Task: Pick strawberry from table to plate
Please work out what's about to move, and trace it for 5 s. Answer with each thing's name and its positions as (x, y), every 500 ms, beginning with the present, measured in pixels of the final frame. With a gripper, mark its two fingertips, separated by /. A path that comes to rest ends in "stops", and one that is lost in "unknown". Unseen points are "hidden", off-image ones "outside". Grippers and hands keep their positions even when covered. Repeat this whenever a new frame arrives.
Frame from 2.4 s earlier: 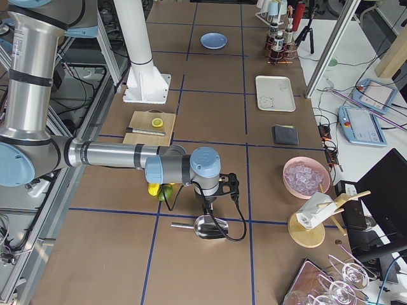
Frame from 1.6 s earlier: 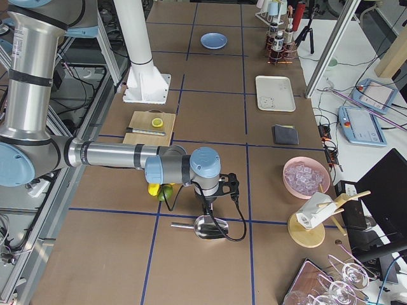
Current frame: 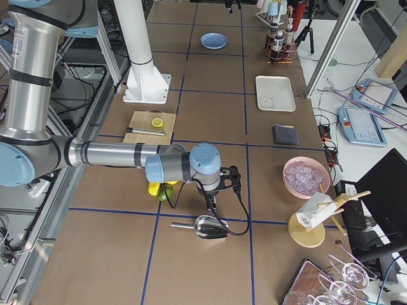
blue plate: (214, 41) (214, 41) (214, 41) (214, 41) (215, 45) (216, 52) (214, 70) (211, 87) stops
robot's left gripper: (239, 11)/(231, 15) (227, 25)/(222, 28) (222, 33)/(219, 36) (220, 36)/(218, 38) (219, 38)/(219, 39) (223, 50)/(223, 50) (219, 74)/(219, 74) (215, 81)/(215, 81) (220, 74)/(218, 77) (241, 37)/(235, 43) (250, 2)/(246, 8)
robot's right gripper: (209, 188)/(212, 210) (209, 188)/(212, 210) (209, 188)/(212, 210) (209, 188)/(212, 210) (210, 187)/(213, 209) (210, 187)/(213, 209) (210, 188)/(213, 210) (210, 188)/(213, 210) (213, 182)/(218, 204) (219, 166)/(225, 187) (224, 153)/(228, 174)

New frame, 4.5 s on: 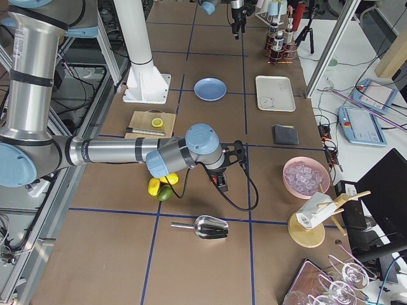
small red strawberry: (213, 180) (213, 180) (213, 180) (213, 180) (213, 180) (213, 180) (213, 180) (217, 173) (221, 162) (221, 140) (217, 109)
robot's left gripper: (242, 35)/(236, 41) (250, 0)/(246, 7) outside outside stops
robot's right gripper: (220, 165)/(225, 186) (224, 153)/(228, 174) (217, 155)/(222, 175) (206, 169)/(211, 188) (211, 171)/(215, 189) (217, 166)/(221, 182) (214, 170)/(218, 184) (213, 175)/(216, 184) (222, 158)/(224, 164) (226, 119)/(227, 124) (219, 91)/(219, 95)

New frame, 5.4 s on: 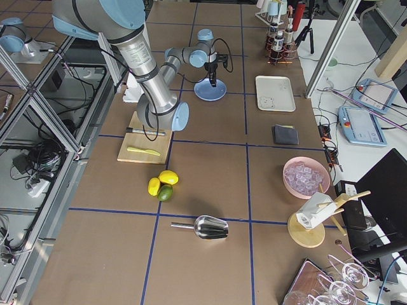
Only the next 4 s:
robot's right gripper: (214, 84)/(214, 87) (211, 85)/(211, 88) (212, 88)/(211, 91) (214, 83)/(214, 91) (230, 82)/(231, 93) (240, 123)/(248, 136) (223, 174)/(230, 193) (204, 193)/(207, 214) (203, 194)/(205, 215)

